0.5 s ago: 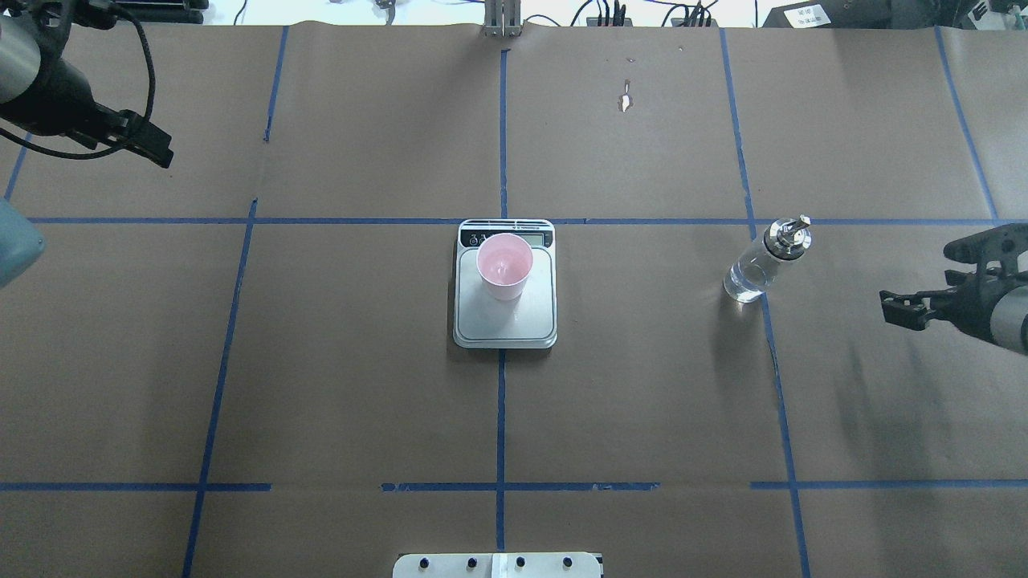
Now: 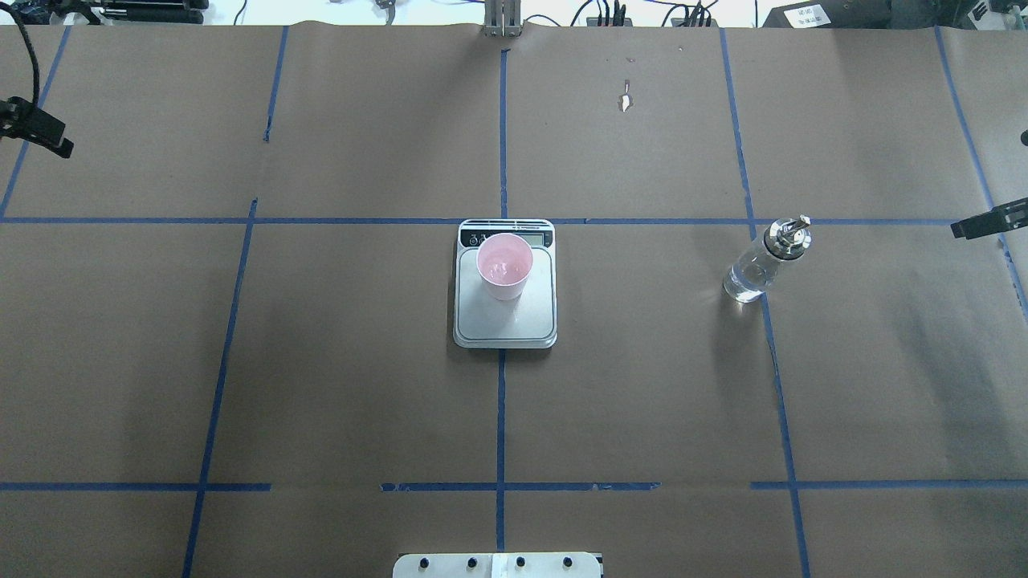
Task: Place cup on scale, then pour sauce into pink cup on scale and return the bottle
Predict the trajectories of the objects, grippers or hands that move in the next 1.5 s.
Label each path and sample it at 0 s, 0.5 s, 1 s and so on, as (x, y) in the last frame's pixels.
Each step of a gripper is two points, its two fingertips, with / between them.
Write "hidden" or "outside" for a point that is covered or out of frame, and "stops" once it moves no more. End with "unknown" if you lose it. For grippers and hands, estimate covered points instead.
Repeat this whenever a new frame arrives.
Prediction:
robot's left gripper: outside/(62, 151) outside outside outside
robot's right gripper: (957, 230)/(1011, 212) outside outside outside

